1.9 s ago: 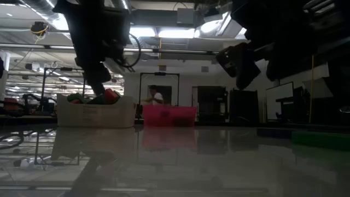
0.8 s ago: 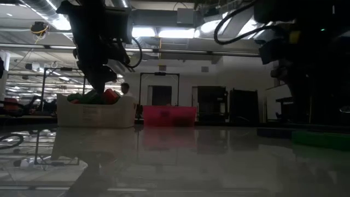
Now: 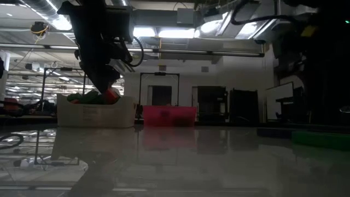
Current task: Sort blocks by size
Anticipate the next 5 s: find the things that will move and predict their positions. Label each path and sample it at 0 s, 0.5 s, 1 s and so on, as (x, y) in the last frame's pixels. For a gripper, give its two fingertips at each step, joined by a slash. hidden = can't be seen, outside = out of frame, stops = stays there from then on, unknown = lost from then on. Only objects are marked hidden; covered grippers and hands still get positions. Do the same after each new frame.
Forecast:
long dark block: (313, 129) (313, 129) (282, 107) (252, 85) (221, 63) (213, 63) (209, 61) (208, 60) (202, 62) (163, 69) (105, 71)
robot's left gripper: (100, 87)/(104, 93) (100, 87)/(105, 93) (113, 84)/(118, 89) (148, 64)/(157, 62) (174, 58)/(184, 45) (193, 57)/(203, 42) (195, 61)/(205, 48) (198, 58)/(203, 50) (199, 57)/(201, 54) (157, 64)/(159, 62) (99, 67)/(101, 67)
robot's right gripper: (327, 109)/(312, 107) (338, 139)/(322, 134) (310, 134)/(304, 130) (268, 109)/(265, 105) (228, 69)/(226, 64) (216, 67)/(216, 62) (214, 67)/(214, 62) (212, 63)/(212, 58) (210, 62)/(210, 57) (216, 64)/(208, 57) (231, 66)/(215, 62)

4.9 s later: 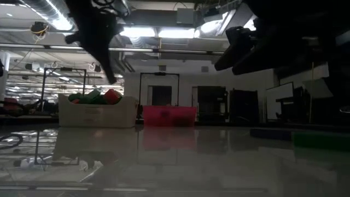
long dark block: (107, 70) (95, 77) (95, 95) hidden hidden hidden hidden hidden hidden hidden hidden
long blue block: (271, 134) (271, 134) (271, 134) (271, 134) (271, 134) (262, 130) (250, 121) (223, 96) (196, 70) (175, 66) (156, 67)
robot's left gripper: (106, 65)/(108, 64) (93, 71)/(96, 72) (93, 78)/(97, 80) (93, 79)/(98, 82) (93, 79)/(98, 82) (93, 80)/(98, 82) (107, 71)/(112, 73) (149, 52)/(156, 46) (172, 56)/(180, 48) (175, 54)/(183, 46) (177, 52)/(179, 50)
robot's right gripper: (231, 66)/(215, 62) (232, 66)/(215, 62) (236, 70)/(218, 66) (279, 89)/(253, 93) (281, 121)/(269, 119) (276, 137)/(267, 131) (244, 120)/(241, 116) (205, 91)/(204, 87) (188, 65)/(188, 62) (183, 52)/(184, 49) (183, 52)/(184, 49)

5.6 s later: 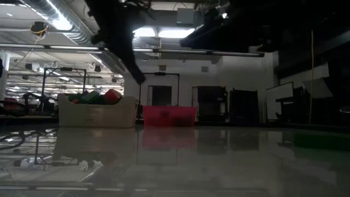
long blue block: (133, 69) (119, 77) (105, 84) (104, 89) stops
long yellow block: (316, 135) (316, 135) (316, 135) (316, 135) (316, 135) (316, 135) (315, 135) (312, 136) (269, 113) (220, 70) (208, 60)
robot's left gripper: (132, 64)/(134, 64) (104, 66)/(106, 66) (104, 76)/(106, 78) (104, 84)/(105, 86) (103, 82)/(107, 87) (114, 71)/(118, 75) (120, 69)/(124, 72) (127, 68)/(132, 69) (161, 49)/(169, 43) (175, 58)/(184, 49) (188, 57)/(198, 46)
robot's right gripper: (189, 39)/(180, 37) (217, 76)/(200, 75) (241, 85)/(217, 87) (249, 81)/(223, 87) (316, 53)/(274, 75) outside/(321, 112) outside/(331, 129) (347, 145)/(332, 140) (296, 126)/(288, 122) (230, 76)/(228, 73) (217, 71)/(216, 67)

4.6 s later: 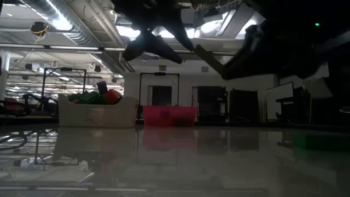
long yellow block: (211, 61) (207, 60) (203, 56) (199, 54) (198, 53) (186, 60) (160, 70) (131, 80) (130, 89) (132, 97) (132, 100)
robot's left gripper: (180, 60)/(190, 50) (188, 57)/(198, 45) (188, 54)/(198, 42) (188, 55)/(198, 43) (190, 55)/(197, 47) (189, 55)/(191, 53) (141, 66)/(143, 66) (131, 79)/(132, 80) (128, 86)/(129, 88) (127, 80)/(129, 84) (110, 53)/(113, 55)
robot's right gripper: (222, 71)/(221, 68) (217, 71)/(216, 67) (212, 66)/(212, 63) (208, 64)/(208, 61) (206, 60)/(206, 58) (206, 60)/(205, 56) (211, 61)/(204, 57) (217, 59)/(205, 57) (218, 59)/(205, 57) (223, 52)/(208, 51) (283, 50)/(255, 60)

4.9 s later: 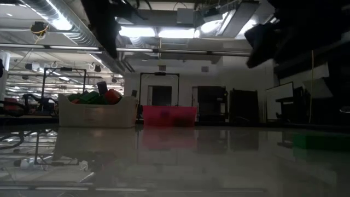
long green block: (322, 142) (322, 142) (322, 142) (322, 142) (296, 136) (214, 96) (182, 64) (175, 54) (171, 50) stops
robot's left gripper: (114, 55)/(116, 58) (101, 65)/(104, 67) (99, 68)/(102, 69) (101, 64)/(104, 65) (105, 62)/(107, 63) (117, 60)/(120, 60) (145, 40)/(149, 35) (148, 48)/(153, 43) (151, 46)/(156, 40) (158, 51)/(164, 44) (163, 50)/(164, 49)
robot's right gripper: (271, 55)/(247, 60) (331, 80)/(292, 94) (336, 122)/(300, 122) (337, 135)/(302, 130) (307, 145)/(292, 140) (202, 91)/(205, 87) (175, 61)/(177, 56) (168, 46)/(169, 42) stops

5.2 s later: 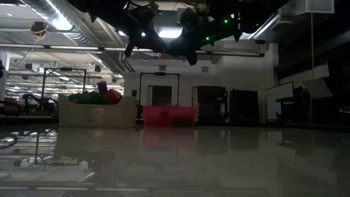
long green block: (168, 49) (132, 53) (92, 66) (96, 84) (95, 88) stops
robot's left gripper: (162, 50)/(163, 49) (137, 50)/(138, 49) (86, 62)/(87, 62) (90, 81)/(91, 81) (87, 85)/(91, 84) (94, 49)/(98, 46) (67, 24)/(70, 20) (58, 27)/(59, 21) (76, 29)/(75, 21) (91, 47)/(89, 40) (95, 61)/(94, 56)
robot's right gripper: (166, 46)/(167, 42) (165, 46)/(168, 39) (165, 46)/(169, 41) (166, 47)/(170, 42) (166, 47)/(170, 42) (178, 35)/(181, 31) (206, 21)/(207, 18) (226, 35)/(224, 35) (238, 38)/(237, 43) (251, 49)/(248, 53) (262, 73)/(255, 72)

